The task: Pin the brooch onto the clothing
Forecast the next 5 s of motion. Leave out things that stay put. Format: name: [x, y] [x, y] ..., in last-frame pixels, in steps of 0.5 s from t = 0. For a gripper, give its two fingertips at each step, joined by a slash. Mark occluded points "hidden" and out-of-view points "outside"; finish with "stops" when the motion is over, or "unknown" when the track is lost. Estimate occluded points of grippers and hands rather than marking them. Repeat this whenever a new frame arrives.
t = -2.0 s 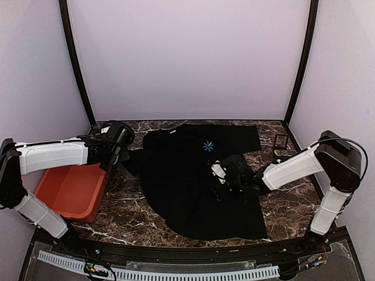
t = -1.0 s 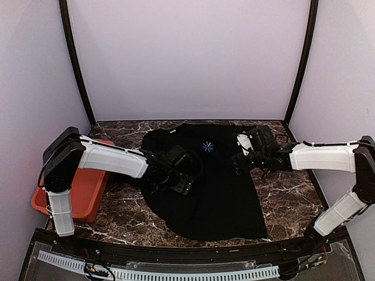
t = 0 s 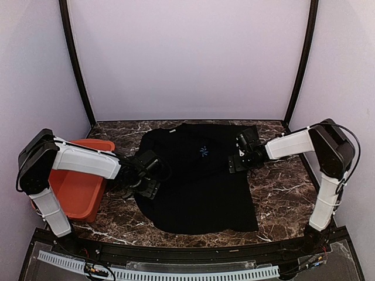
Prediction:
robot's left gripper: [136, 184]/[153, 192] [134, 170]/[155, 179] [145, 131]/[164, 141] [151, 142]/[167, 154] [150, 150]/[165, 162] [155, 156]/[161, 160] [163, 155]/[163, 155] [161, 141]/[161, 141] [153, 142]/[162, 149] [140, 114]/[161, 123] [146, 134]/[167, 145]
robot's right gripper: [233, 167]/[252, 164] [247, 170]/[268, 168] [218, 132]/[234, 120] [213, 145]/[219, 129] [215, 148]/[220, 133] [217, 143]/[219, 140] [244, 135]/[244, 135] [235, 140]/[235, 140] [235, 144]/[241, 139] [253, 132]/[269, 127] [275, 140]/[291, 143]

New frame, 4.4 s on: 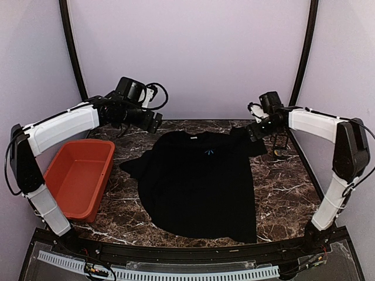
round white-backed brooch: [282, 155] [282, 155] [282, 155] [282, 155] [282, 155] [282, 155] [282, 155] [282, 153] [283, 152] [283, 150] [267, 145]
robot's left gripper: [140, 114]/[161, 123] [146, 134]/[166, 145] stops
robot's right gripper: [249, 135]/[265, 128] [275, 139]/[290, 143] [281, 146]/[296, 151] [282, 146]/[295, 152] [281, 148]/[293, 155] [281, 149]/[292, 155] [281, 149]/[290, 155] [281, 149]/[289, 154] [282, 150]/[288, 154] [284, 145]/[290, 149] [261, 132]/[268, 134]

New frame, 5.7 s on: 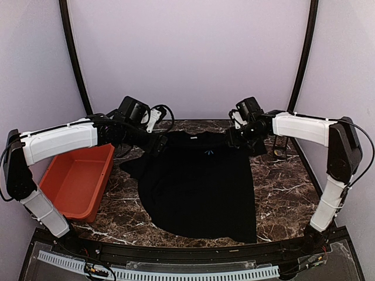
round white-backed brooch: [231, 145] [231, 148] [240, 149] [239, 148] [238, 149] [236, 149] [236, 149] [236, 148] [237, 148] [233, 135] [220, 142]
robot's left gripper: [149, 135]/[169, 146] [149, 135]/[169, 146] [149, 135]/[169, 146] [149, 135]/[169, 146] [149, 135]/[169, 146] [149, 135]/[168, 147] [149, 136]/[168, 147] [149, 136]/[168, 147] [149, 136]/[168, 147] [152, 136]/[170, 149] [162, 130]/[171, 151]
robot's right gripper: [225, 142]/[236, 141] [230, 144]/[242, 140] [236, 146]/[247, 141] [237, 141]/[247, 136] [234, 144]/[243, 140] [234, 146]/[243, 142] [233, 147]/[244, 142] [233, 147]/[242, 145] [234, 147]/[241, 145] [235, 125]/[242, 124] [218, 141]/[219, 141]

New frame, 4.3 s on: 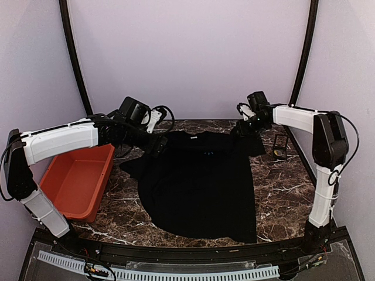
round white-backed brooch: [236, 135] [225, 137] [207, 155] [196, 163] [193, 166] [193, 168] [194, 169] [194, 169] [193, 168] [182, 140] [186, 134]
robot's left gripper: [149, 136]/[169, 148] [158, 131]/[170, 149] [169, 139]/[171, 163] [174, 148]/[173, 169] [183, 155]/[182, 173] [193, 162]/[192, 177] [192, 164]/[191, 173] [191, 165]/[191, 169] [191, 167]/[191, 169] [178, 136]/[178, 137] [183, 132]/[183, 132]
robot's right gripper: [236, 133]/[243, 132] [224, 136]/[227, 136] [208, 156]/[203, 156] [197, 162]/[193, 162] [194, 166]/[191, 167] [193, 166]/[191, 167] [193, 167]/[191, 169] [193, 168]/[190, 169] [195, 166]/[190, 167] [209, 161]/[207, 149] [199, 146]/[198, 135]

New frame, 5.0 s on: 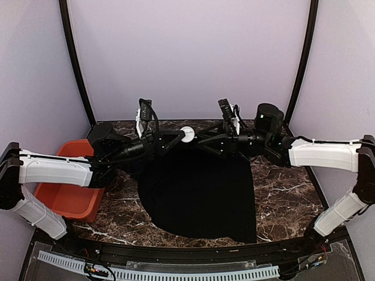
round white-backed brooch: [187, 134] [188, 135] [187, 134] [187, 136] [186, 137] [193, 139] [200, 135] [201, 137] [201, 140] stops
robot's left gripper: [183, 132]/[183, 133] [184, 132]/[184, 132] [182, 132]/[182, 133] [184, 136]/[184, 136] [183, 136]/[183, 136] [175, 132]/[177, 136] [181, 142]/[189, 145] [188, 139]/[197, 142] [191, 142]/[198, 144] [194, 140]/[198, 142] [195, 141]/[197, 142]
robot's right gripper: [198, 146]/[198, 135] [190, 143]/[189, 136] [190, 148]/[188, 140] [188, 143]/[186, 138] [186, 142]/[186, 142] [191, 144]/[191, 144] [201, 139]/[201, 139] [200, 145]/[200, 145] stops

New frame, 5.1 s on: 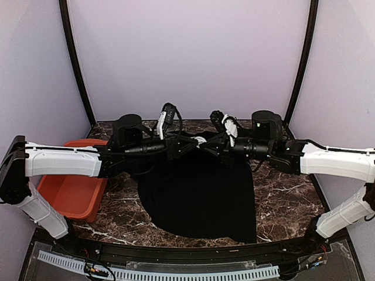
round white-backed brooch: [200, 142] [198, 147] [198, 146] [196, 140] [196, 144] [202, 146] [206, 149] [207, 150] [203, 153] [195, 158] [191, 159]
robot's left gripper: [195, 142]/[197, 142] [193, 145]/[197, 146] [153, 108]/[166, 111] [148, 120]/[168, 129] [147, 120]/[166, 131] [162, 133]/[174, 145] [161, 137]/[167, 144] [163, 145]/[167, 149] [165, 146]/[166, 147] [174, 153]/[174, 154] [174, 152]/[174, 153]
robot's right gripper: [200, 146]/[200, 146] [199, 151]/[199, 151] [199, 150]/[199, 149] [197, 143]/[197, 143] [197, 147]/[197, 147] [203, 151]/[203, 151] [208, 151]/[208, 151] [208, 152]/[208, 153] [205, 153]/[205, 154] [193, 159]/[193, 160] [191, 161]/[191, 162]

